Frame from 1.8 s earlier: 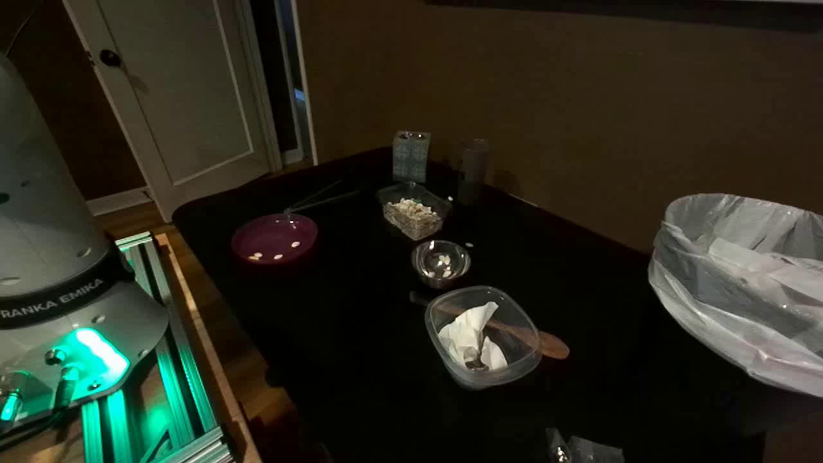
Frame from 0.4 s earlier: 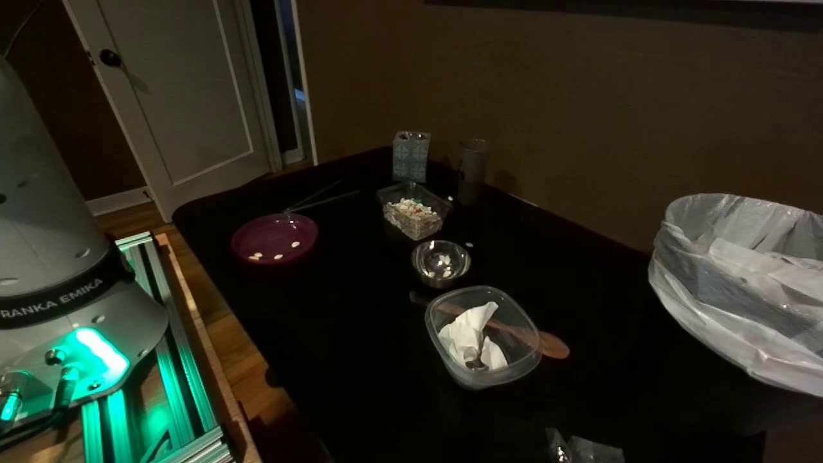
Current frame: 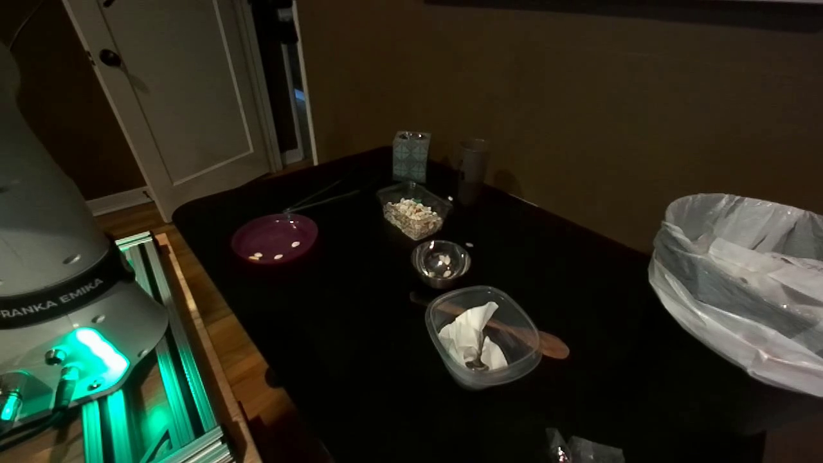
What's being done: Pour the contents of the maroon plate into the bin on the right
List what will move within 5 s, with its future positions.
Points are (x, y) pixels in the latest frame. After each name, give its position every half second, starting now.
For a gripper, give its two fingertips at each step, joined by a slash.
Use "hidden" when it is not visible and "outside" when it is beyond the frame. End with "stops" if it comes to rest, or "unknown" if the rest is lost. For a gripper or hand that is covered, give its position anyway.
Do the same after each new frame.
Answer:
gripper: (294, 43)/(276, 41) (305, 66)/(290, 54) (374, 118)/(373, 97) (390, 158)/(401, 137) (360, 169)/(366, 145) (322, 179)/(318, 150) (310, 186)/(300, 157) (275, 219)/(251, 192) (280, 224)/(252, 198) (312, 237)/(279, 217) (313, 246)/(289, 231)

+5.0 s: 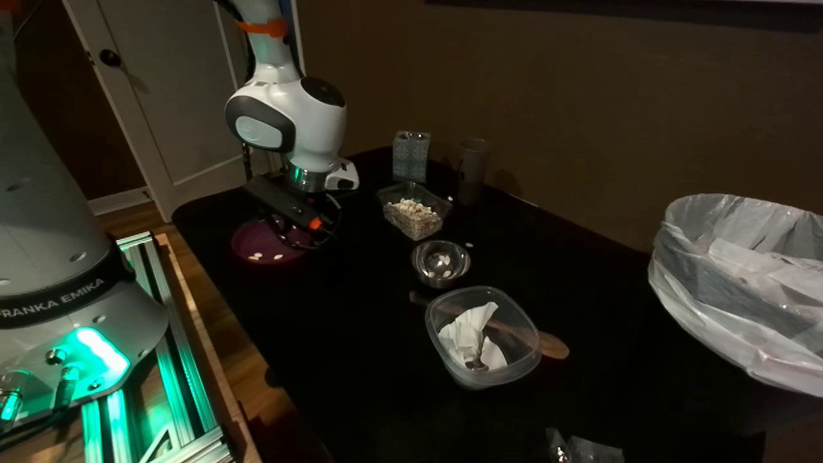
maroon plate: (274, 239) (275, 239) (275, 239) (274, 234) (282, 207) (301, 197) (368, 175) (401, 156) (439, 136) (508, 110) (576, 85)
gripper: (313, 246)/(289, 231) (313, 251)/(297, 241) (311, 249)/(309, 247) (308, 242)/(307, 241) (316, 224)/(315, 223) (332, 212)/(331, 211) (385, 177)/(384, 175) (404, 163)/(403, 161) (455, 155)/(455, 153) (476, 154)/(475, 152) (533, 129)/(534, 127)

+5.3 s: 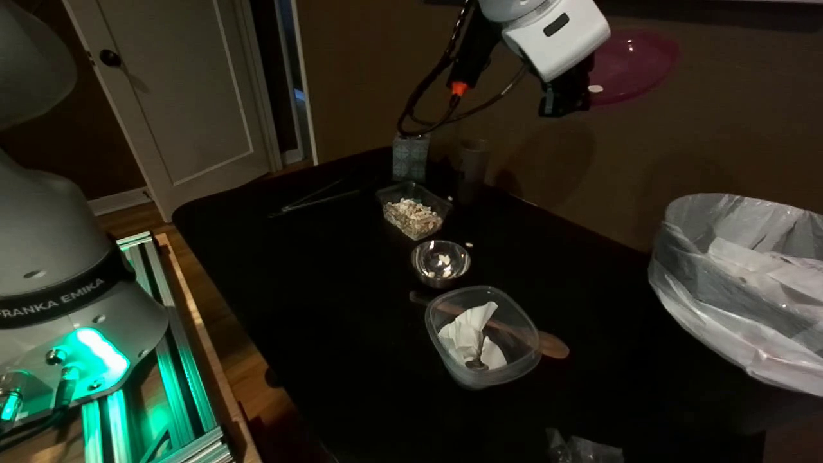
maroon plate: (622, 68) hidden hidden hidden hidden hidden hidden hidden hidden hidden (779, 116)
gripper: (581, 109)/(582, 106) (621, 104)/(623, 102) (763, 116)/(767, 112) outside outside outside outside outside outside outside outside

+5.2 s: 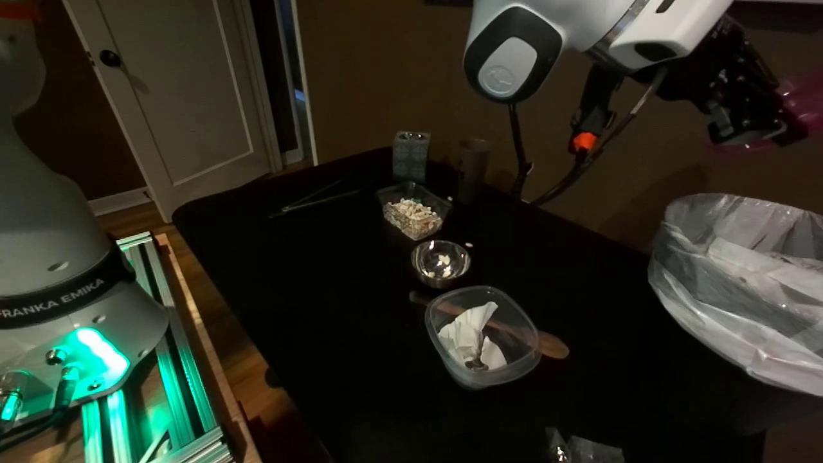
maroon plate: (779, 116) (667, 139) (618, 150) (595, 157) (561, 169) (539, 183) (541, 201) (539, 214) (530, 221) (530, 229) (530, 236)
gripper: (799, 135)/(798, 132) (654, 165)/(653, 163) (610, 172)/(610, 170) (573, 184)/(573, 182) (508, 192)/(508, 190) (545, 220)/(546, 218) (540, 243)/(541, 242) (533, 243)/(533, 241) (525, 245)/(525, 243) (516, 264)/(517, 262) (524, 267)/(525, 264)

